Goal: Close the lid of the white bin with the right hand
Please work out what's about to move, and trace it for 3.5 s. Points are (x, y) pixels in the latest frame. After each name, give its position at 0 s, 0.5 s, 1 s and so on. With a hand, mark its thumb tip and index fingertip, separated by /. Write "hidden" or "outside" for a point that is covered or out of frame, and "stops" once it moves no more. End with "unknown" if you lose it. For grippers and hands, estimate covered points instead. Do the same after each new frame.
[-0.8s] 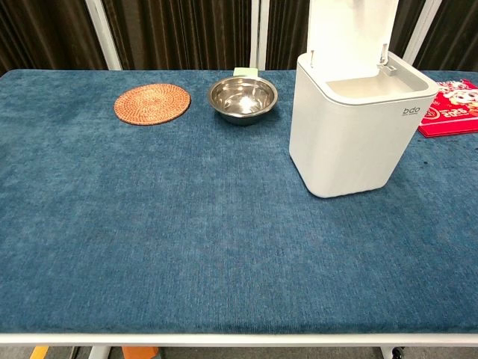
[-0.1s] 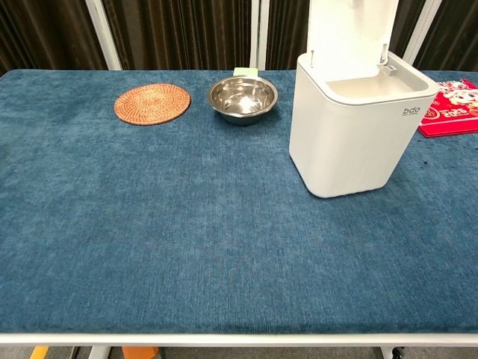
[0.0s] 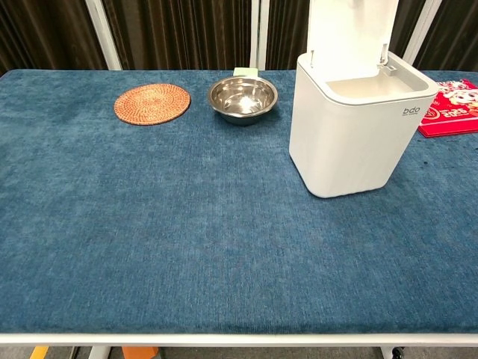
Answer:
white bin lid: (350, 37) (350, 37) (350, 37) (353, 36) (358, 39) (371, 55) (364, 74) (361, 73)
right robot hand: outside outside outside outside outside (471, 64)/(378, 40) (472, 99)/(375, 76) (467, 108)/(370, 79)

